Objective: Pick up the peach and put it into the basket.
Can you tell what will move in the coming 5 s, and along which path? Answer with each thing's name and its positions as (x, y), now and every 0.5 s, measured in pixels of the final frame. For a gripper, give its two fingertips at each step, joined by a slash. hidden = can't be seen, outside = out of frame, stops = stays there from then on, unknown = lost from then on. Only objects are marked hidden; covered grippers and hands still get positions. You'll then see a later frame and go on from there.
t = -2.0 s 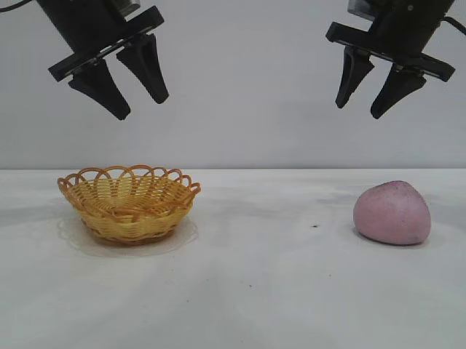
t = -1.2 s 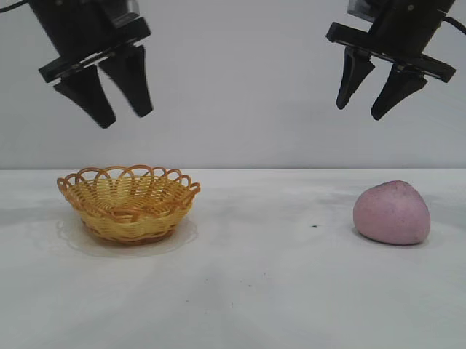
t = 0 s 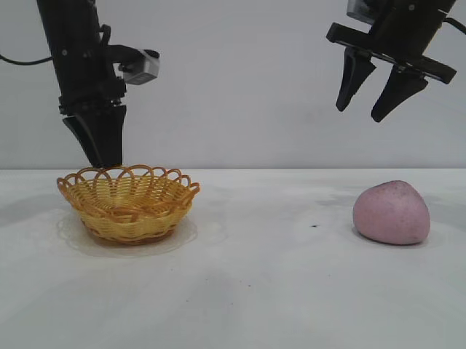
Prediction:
yellow wicker basket: (129, 204) (145, 191) (169, 140) (204, 128) (237, 174) (240, 185) (240, 202) (240, 207) stops
left gripper: (101, 168)/(113, 166) (108, 163)/(117, 162) (115, 119)/(126, 117) (126, 131)/(137, 112) (152, 181)/(164, 165) (159, 195)/(169, 179) (144, 211)/(192, 175) (100, 178)/(161, 152) (29, 134)/(76, 137) outside outside

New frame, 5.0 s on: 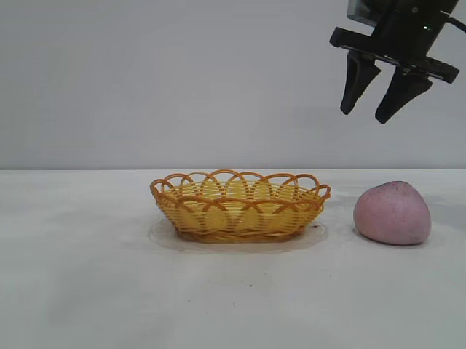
pink peach: (392, 214) (392, 214) (392, 214) (392, 214) (392, 214) (392, 214) (392, 214) (389, 211) (385, 207) (385, 207) (340, 175)
right gripper: (345, 113)/(382, 123) (345, 114)/(382, 124) (346, 115)/(382, 124) (347, 117)/(383, 126) (365, 128)/(404, 140) (364, 134)/(405, 141) (381, 169)/(425, 171) (377, 195)/(423, 194) (377, 201)/(411, 199) (389, 205)/(408, 199) (347, 170)/(363, 162)

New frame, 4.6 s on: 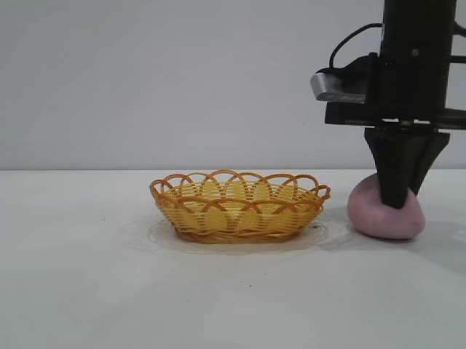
pink peach: (386, 207) (321, 162) (257, 116) (245, 174) (250, 196) stops
right gripper: (393, 207)/(409, 198) (329, 156)/(346, 148) (264, 105)/(282, 98) (249, 165)/(268, 161) (231, 162)/(278, 166) (272, 99)/(316, 103) outside outside outside outside outside

